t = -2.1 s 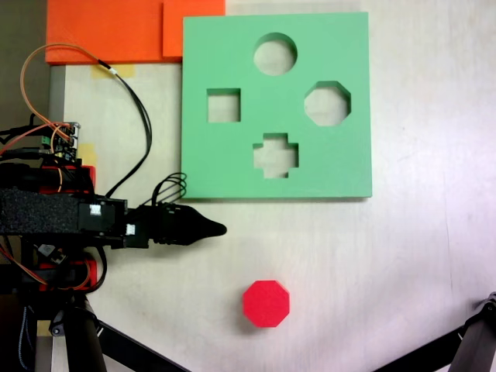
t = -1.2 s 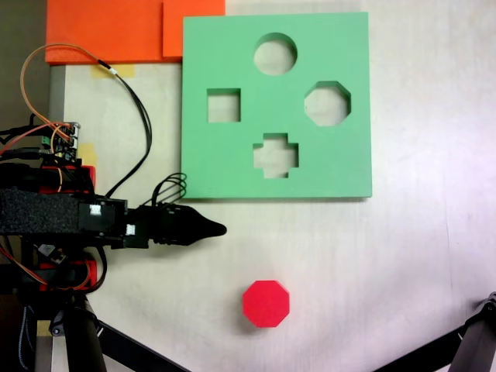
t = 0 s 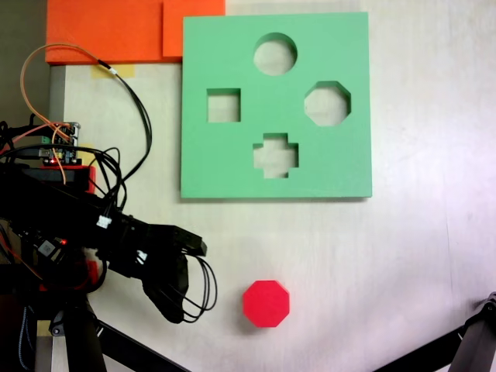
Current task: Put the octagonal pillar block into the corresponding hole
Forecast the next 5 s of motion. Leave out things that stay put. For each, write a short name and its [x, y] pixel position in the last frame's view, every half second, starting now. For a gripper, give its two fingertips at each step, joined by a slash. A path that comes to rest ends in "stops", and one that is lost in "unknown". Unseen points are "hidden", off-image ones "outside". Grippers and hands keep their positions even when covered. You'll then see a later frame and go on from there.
red octagonal block: [266, 304] [266, 304] [267, 305] [267, 306] [267, 307] [268, 306] [266, 302] [264, 288] [276, 226] [290, 155] [292, 129]
gripper: [214, 306]/[175, 246] [266, 331]/[216, 259] [294, 339]/[244, 269] [290, 337]/[241, 270] [289, 333]/[247, 275] [281, 327]/[243, 275] [266, 318]/[234, 272] [247, 308]/[216, 262] [265, 232]/[219, 198] [298, 155]/[245, 135] [301, 140]/[250, 120]

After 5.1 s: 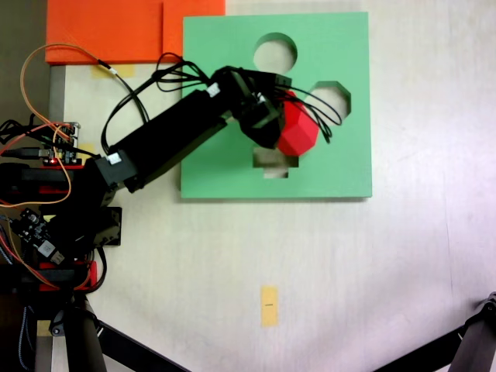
red octagonal block: [293, 124] [315, 105] [325, 96] [326, 95] [327, 95] [328, 95] [330, 96] [333, 97] [324, 88] [319, 94] [322, 96]
gripper: [308, 136]/[257, 116] [330, 112]/[280, 96] [337, 107]/[287, 92] [335, 104]/[285, 89] [335, 106]/[286, 92] [342, 111]/[293, 95] [346, 113]/[297, 97] [352, 115]/[303, 98] [340, 103]/[289, 87] [331, 106]/[281, 91] [341, 108]/[291, 92]

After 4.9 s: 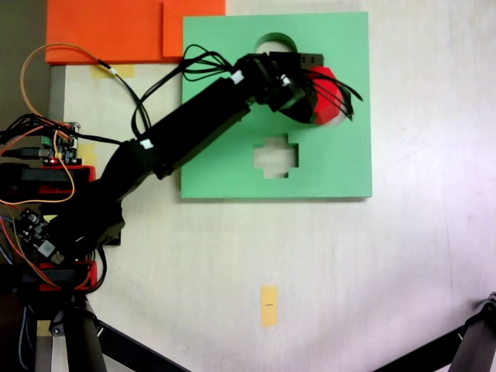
gripper: [340, 108]/[291, 92] [351, 101]/[300, 89] [355, 106]/[304, 95] [359, 100]/[309, 90] [359, 101]/[308, 91] [367, 100]/[281, 84] [284, 140]/[221, 139] [251, 232]/[204, 217] [226, 233]/[190, 227] [224, 228]/[191, 225] [224, 228]/[191, 225]

